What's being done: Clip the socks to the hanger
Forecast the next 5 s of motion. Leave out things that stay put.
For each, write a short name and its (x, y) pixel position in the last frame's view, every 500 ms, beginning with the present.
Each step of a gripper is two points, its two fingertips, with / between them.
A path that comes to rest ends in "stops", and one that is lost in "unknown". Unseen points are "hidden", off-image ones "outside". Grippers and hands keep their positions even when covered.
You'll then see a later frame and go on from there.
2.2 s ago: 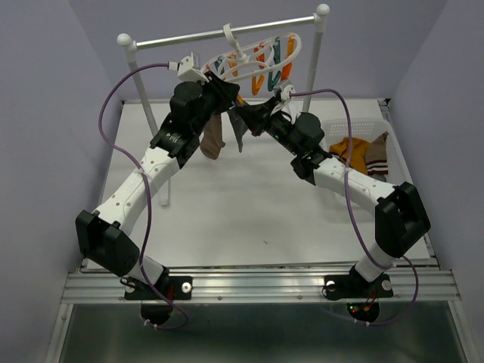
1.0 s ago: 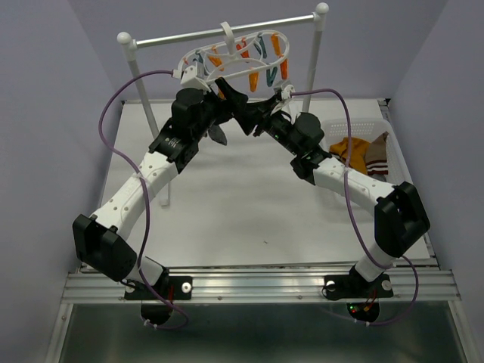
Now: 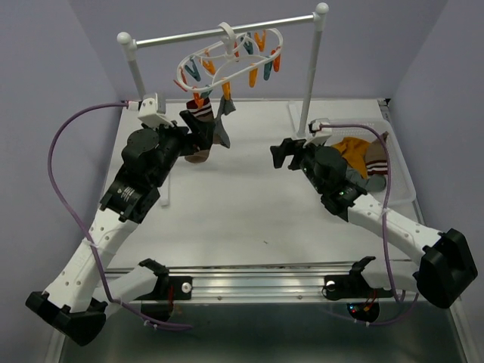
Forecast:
white oval clip hanger: (230, 62) (232, 62) (233, 61) (234, 62) (235, 62) (235, 59) (238, 55) (234, 61) stops
gray sock: (222, 122) (225, 123) (220, 122) (219, 122) (219, 121) (219, 115) (219, 108) (214, 121) (221, 120) (222, 120) (214, 123)
brown sock with striped cuff: (200, 130) (201, 129) (199, 123) (200, 121) (200, 121) (199, 116) (200, 111) (198, 116) (202, 126) (200, 128) (194, 122)
robot's left gripper: (188, 127)/(214, 123) (208, 132)/(232, 130) (216, 118)/(240, 116) (210, 114)/(236, 112) (207, 114)/(233, 113) (206, 116)/(233, 119) (188, 108)/(217, 108) (185, 95)/(214, 94) (188, 89)/(217, 89) (186, 90)/(214, 88) (180, 88)/(208, 84)
robot's right gripper: (271, 146)/(296, 142) (266, 123)/(292, 119) (281, 53)/(308, 56) (269, 57)/(287, 64) (273, 57)/(282, 62) (269, 63)/(272, 65) (271, 64)/(273, 66) (277, 59)/(284, 63) (277, 65)/(289, 67) (278, 80)/(299, 81) (347, 114)/(371, 127)

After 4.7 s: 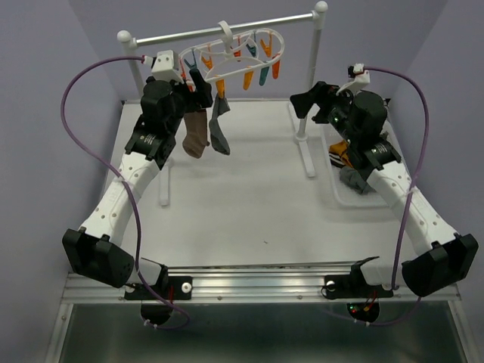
white oval clip hanger: (232, 60) (233, 62) (234, 65) (235, 66) (233, 67) (234, 67) (234, 66) (230, 67) stops
gray sock: (218, 126) (212, 121) (207, 117) (209, 115) (209, 114) (211, 115) (211, 114) (205, 111) (206, 110) (212, 108) (210, 106)
brown sock with striped cuff: (195, 126) (194, 119) (193, 113) (197, 107) (195, 103) (194, 103) (196, 102) (193, 98) (201, 95) (213, 94) (213, 92)
robot's left gripper: (182, 88)/(210, 85) (177, 86)/(205, 82) (163, 92)/(193, 88) (175, 110)/(206, 119) (187, 109)/(216, 123) (190, 106)/(218, 122) (197, 105)/(224, 123) (204, 102)/(230, 121) (226, 117)/(250, 137) (219, 116)/(246, 133) (216, 113)/(244, 123)
robot's right gripper: (293, 95)/(317, 97) (366, 127)/(388, 142) (349, 129)/(372, 139) (317, 102)/(332, 106) (277, 48)/(282, 53) (278, 47)/(286, 54) (268, 58)/(274, 62) (266, 63)/(268, 66) (261, 74)/(263, 78) (256, 75)/(257, 78) (252, 84)/(253, 87)

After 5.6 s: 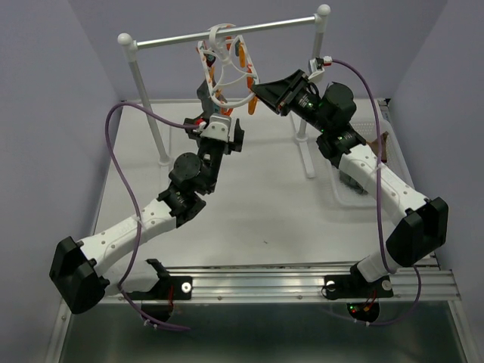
gray sock: (208, 104) (211, 106) (213, 107) (216, 108) (218, 109) (219, 109) (220, 109) (224, 111) (228, 111) stops
brown sock with striped cuff: (213, 91) (215, 90) (218, 90) (220, 90) (221, 90) (222, 90) (222, 90) (225, 90) (228, 90) stops
robot's left gripper: (206, 111)/(237, 118) (207, 117)/(238, 124) (200, 112)/(229, 113) (203, 111)/(223, 112) (204, 113)/(236, 118) (212, 117)/(243, 126) (213, 115)/(241, 119) (213, 109)/(232, 111) (217, 108)/(232, 110) (214, 101)/(237, 105) (219, 100)/(233, 102)

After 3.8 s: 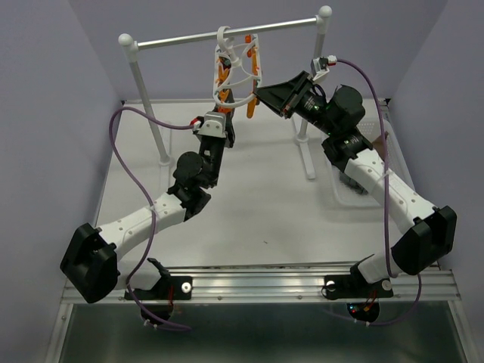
white oval clip hanger: (237, 70) (237, 70) (237, 70) (237, 70) (228, 71) (229, 71) (231, 70) (228, 70) (217, 74) (213, 74) (211, 74)
gray sock: (228, 112) (229, 111) (230, 109) (231, 108) (223, 105) (223, 104) (224, 104) (219, 105) (209, 109) stops
brown sock with striped cuff: (228, 90) (229, 90) (230, 91) (231, 92) (224, 90) (227, 91) (229, 93) (224, 93) (209, 91) (206, 87) (206, 85)
robot's left gripper: (216, 108)/(230, 110) (213, 103)/(238, 108) (217, 100)/(233, 102) (219, 100)/(232, 101) (211, 102)/(223, 101) (214, 106)/(224, 104) (219, 107)/(229, 105) (216, 106)/(225, 105) (205, 109)/(214, 109) stops
robot's right gripper: (253, 91)/(253, 94) (253, 92)/(253, 94) (253, 92)/(253, 95) (252, 93)/(253, 95) (252, 94)/(253, 95) (252, 94)/(253, 96) (252, 94)/(253, 96) (253, 93)/(254, 95) (255, 122)/(263, 101) (224, 121)/(223, 100) (217, 108)/(217, 105)

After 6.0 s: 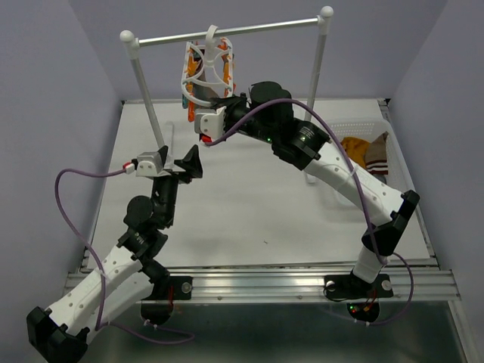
robot's left gripper: (166, 145)/(195, 144) (184, 129)/(213, 143) (179, 104)/(203, 127) (187, 100)/(206, 128) (185, 95)/(204, 121) (188, 93)/(204, 121) (192, 99)/(201, 119) (194, 101)/(199, 113) (193, 103)/(199, 118) (193, 101)/(200, 118) (194, 98)/(201, 117)

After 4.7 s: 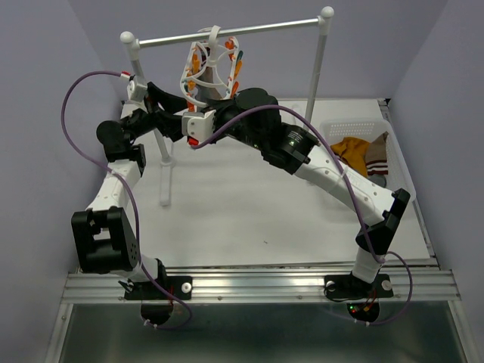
white oval clip hanger: (211, 70) (211, 70) (211, 70) (211, 70) (210, 70) (211, 68) (211, 65) (211, 65) (210, 64) (192, 75) (208, 69)
gray sock: (203, 106) (203, 106) (203, 106) (203, 106) (203, 106) (204, 104) (204, 102) (205, 101) (205, 100) (172, 116) (206, 101)
brown sock with striped cuff: (209, 82) (209, 82) (209, 82) (209, 82) (209, 82) (209, 79) (209, 77) (210, 76) (210, 77) (164, 97) (204, 87)
robot's left gripper: (194, 101)/(201, 118) (195, 97)/(202, 117) (198, 101)/(202, 114) (198, 102)/(201, 110) (198, 101)/(200, 109) (197, 99)/(201, 108) (192, 96)/(199, 107) (192, 95)/(194, 98) (191, 97)/(193, 99) (203, 97)/(206, 101) (200, 91)/(204, 93)
robot's right gripper: (206, 105)/(206, 101) (206, 105)/(206, 100) (206, 105)/(206, 100) (206, 104)/(206, 100) (205, 105)/(206, 101) (205, 103)/(206, 99) (204, 104)/(205, 100) (205, 105)/(206, 101) (206, 104)/(208, 98) (211, 110)/(221, 88) (223, 118)/(245, 89)

